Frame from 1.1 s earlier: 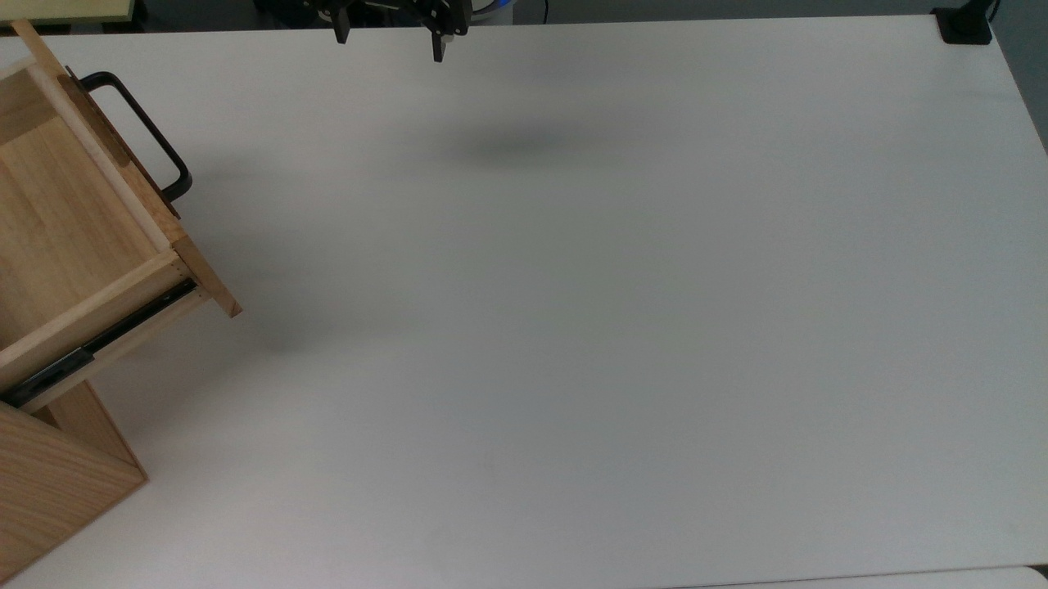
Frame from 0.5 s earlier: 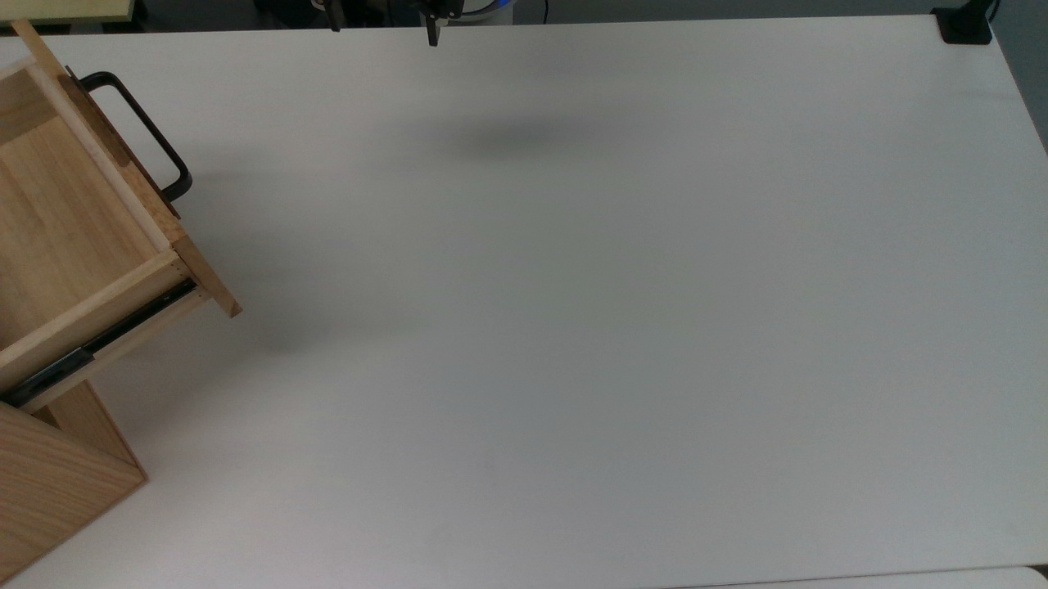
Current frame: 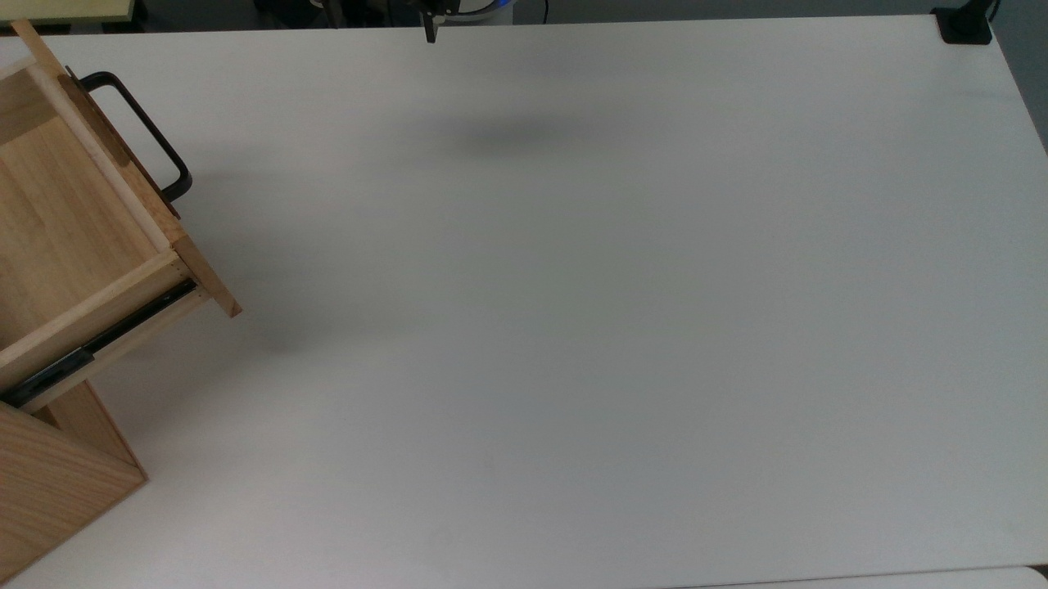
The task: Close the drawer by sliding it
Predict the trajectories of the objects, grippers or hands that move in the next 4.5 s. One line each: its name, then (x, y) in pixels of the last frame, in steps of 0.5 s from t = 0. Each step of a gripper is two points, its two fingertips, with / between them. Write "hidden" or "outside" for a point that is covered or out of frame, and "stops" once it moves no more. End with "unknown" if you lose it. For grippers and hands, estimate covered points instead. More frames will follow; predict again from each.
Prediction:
wooden drawer with black handle: (85, 226) (85, 226) (85, 226) (85, 226) (78, 237) (48, 284) (19, 339) (16, 373) stops
black robot gripper: (334, 28)/(432, 43) (352, 34)/(418, 48) (355, 69)/(386, 83) (328, 126)/(342, 140) (236, 181)/(247, 194) (116, 224)/(124, 239) (30, 253)/(34, 270) (5, 263)/(7, 279) (49, 240)/(66, 258) (222, 123)/(302, 147)

